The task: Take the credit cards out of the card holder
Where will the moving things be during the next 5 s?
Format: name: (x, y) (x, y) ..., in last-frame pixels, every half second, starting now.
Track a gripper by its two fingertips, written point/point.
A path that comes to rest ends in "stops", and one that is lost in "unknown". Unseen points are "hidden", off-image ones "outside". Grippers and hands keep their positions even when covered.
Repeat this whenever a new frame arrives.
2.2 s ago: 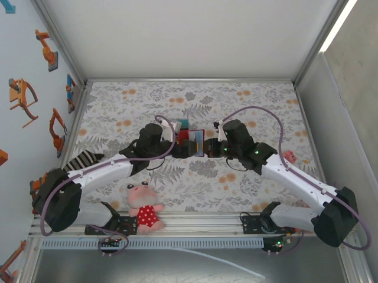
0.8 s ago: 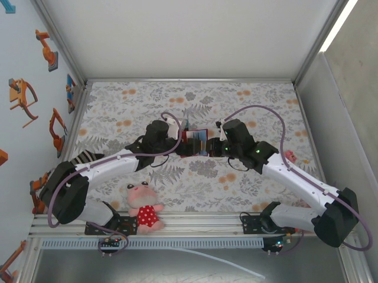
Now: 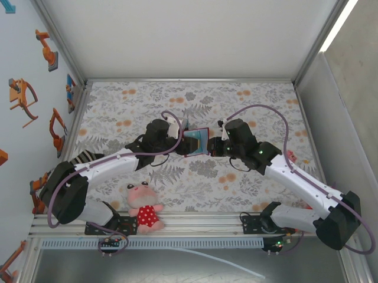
red card holder: (196, 143) (198, 143) (200, 144) (202, 150) (204, 158) (205, 162) (205, 160) (202, 164) stops
teal VIP card: (193, 143) (192, 144) (191, 145) (193, 152) (196, 159) (197, 163) (197, 161) (194, 165) stops
robot's left gripper: (191, 140)/(199, 142) (192, 140)/(194, 141) (191, 144)/(192, 144) (188, 147)/(190, 148) (194, 159)/(195, 159) (197, 163)/(198, 163) (196, 160)/(197, 160) (191, 164)/(195, 163) (179, 163)/(189, 162) (181, 161)/(189, 160) (181, 164)/(188, 164)
robot's right gripper: (208, 144)/(209, 144) (209, 143)/(210, 143) (213, 142)/(222, 143) (224, 144)/(238, 146) (235, 140)/(250, 143) (233, 141)/(248, 143) (225, 141)/(239, 143) (219, 142)/(232, 144) (215, 147)/(226, 149) (206, 157)/(211, 158) (199, 160)/(204, 161)

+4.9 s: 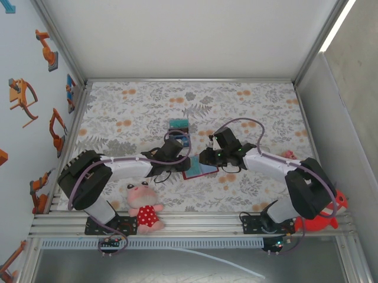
robot's right gripper: (200, 160)/(205, 161) (198, 163)/(202, 164) (197, 164)/(200, 164) (198, 165)/(200, 165) (197, 165)/(198, 165) (196, 164)/(197, 164) (200, 163)/(200, 163) (203, 163)/(203, 163) stops

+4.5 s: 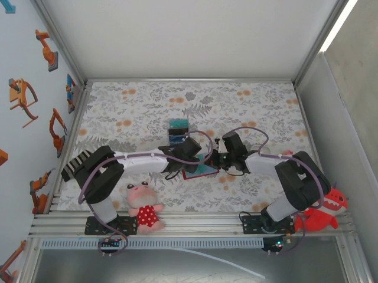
teal VIP card: (198, 164) (198, 164) (198, 163) (200, 163) (207, 161) (208, 151) (201, 145) (196, 150) (197, 152) (189, 147) (180, 140)
robot's left gripper: (186, 159)/(194, 162) (182, 159)/(192, 163) (183, 159)/(192, 163) (184, 159)/(192, 162) (185, 158)/(193, 161) (177, 142)/(190, 147) (174, 134)/(184, 143) (186, 143)/(190, 151) (192, 152)/(192, 152) (183, 148)/(183, 148) (173, 142)/(173, 142)
robot's right gripper: (204, 162)/(204, 162) (205, 162)/(206, 162) (201, 160)/(203, 161) (202, 160)/(202, 160) (210, 159)/(210, 159) (211, 148)/(211, 148) (203, 142)/(203, 142) (197, 149)/(197, 149) (197, 151)/(197, 151) (203, 147)/(207, 141) (197, 140)/(202, 135)

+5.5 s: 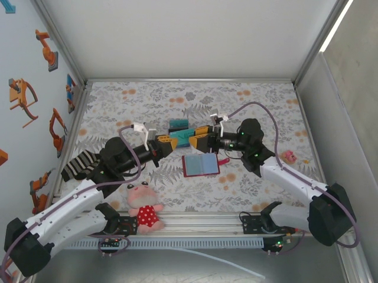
teal VIP card: (182, 137) (182, 137) (187, 141) (189, 145) (188, 147) (186, 142) (182, 133) (178, 124) stops
robot's left gripper: (176, 139)/(176, 139) (174, 136)/(177, 140) (168, 127)/(179, 141) (182, 129)/(188, 139) (185, 139)/(186, 142) (182, 136)/(182, 136) (175, 121)/(175, 121) (176, 117)/(176, 117) (178, 119)/(178, 119) stops
robot's right gripper: (190, 139)/(191, 134) (188, 139)/(188, 139) (194, 141)/(194, 141) (194, 148)/(194, 148) (193, 148)/(194, 148) (194, 147)/(198, 141) (201, 137)/(217, 127) (209, 131)/(228, 126) (213, 127)/(234, 124) stops

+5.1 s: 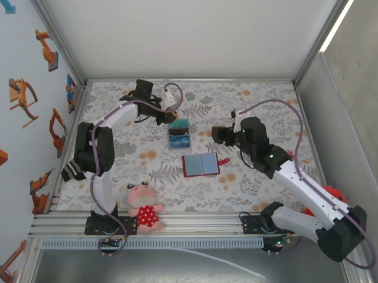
robot's left gripper: (177, 115)/(178, 118) (160, 109)/(170, 119) (139, 120)/(157, 126) (128, 128)/(146, 128) (125, 129)/(144, 128) (125, 131)/(143, 130) (124, 131)/(143, 130) (136, 128)/(156, 131) (151, 137)/(172, 143) (160, 148)/(179, 156) (165, 152)/(184, 160)
robot's right gripper: (215, 127)/(232, 125) (206, 145)/(220, 142) (191, 159)/(201, 156) (185, 166)/(196, 163) (187, 169)/(197, 165) (189, 168)/(196, 165) (193, 165)/(198, 163) (207, 163)/(212, 162) (220, 161)/(224, 161) (212, 155)/(215, 155) (200, 162)/(202, 162)

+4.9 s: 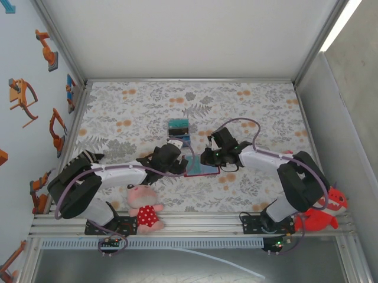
robot's left gripper: (165, 151)/(183, 159) (168, 152)/(186, 161) (168, 153)/(185, 162) (167, 153)/(185, 162) (166, 153)/(184, 162) (166, 152)/(184, 162) (166, 152)/(184, 162) (170, 148)/(188, 158) (174, 150)/(191, 161) stops

